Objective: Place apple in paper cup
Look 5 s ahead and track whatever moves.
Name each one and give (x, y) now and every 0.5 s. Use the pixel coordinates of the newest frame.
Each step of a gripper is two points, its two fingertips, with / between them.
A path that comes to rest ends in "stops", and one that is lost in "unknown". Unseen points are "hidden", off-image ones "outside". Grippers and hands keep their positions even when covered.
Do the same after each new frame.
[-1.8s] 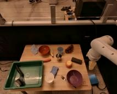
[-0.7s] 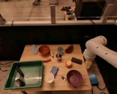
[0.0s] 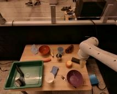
robot's right gripper: (81, 66)/(77, 54) (79, 66)/(74, 54) (77, 65)/(72, 54) (76, 65)/(70, 54) (75, 65)/(68, 54) (73, 65)/(67, 55) (72, 66)/(65, 56) (71, 66)/(65, 56) (70, 66)/(64, 57) (70, 66)/(64, 57) (68, 64)/(64, 59)

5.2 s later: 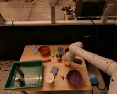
red-yellow apple: (68, 63) (66, 63) (65, 64) (64, 64) (62, 64) (60, 66) (58, 67) (56, 69) (55, 69) (54, 70) (53, 70)
robot's right gripper: (67, 64)/(64, 59) (65, 62)/(64, 61) (64, 63)/(63, 61) (63, 64)/(61, 61) (61, 63)/(60, 63) (59, 65)/(59, 64) (58, 66)/(57, 66) (56, 69)/(55, 68) (53, 71)/(53, 70) (54, 68)/(54, 68) (55, 67)/(54, 66)

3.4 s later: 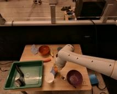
red-yellow apple: (56, 69) (55, 69) (54, 70) (54, 70) (53, 71) (52, 71) (51, 72) (50, 72) (49, 74) (49, 75) (48, 75)
robot's right gripper: (56, 68)/(55, 68) (54, 70)/(53, 70) (54, 69)/(54, 68) (55, 67)/(54, 66) (55, 64)/(54, 63) (54, 64)/(53, 63) (52, 67)/(51, 67) (50, 70)/(50, 69) (49, 73)/(48, 73) (48, 74)/(48, 73) (48, 75)/(46, 74)

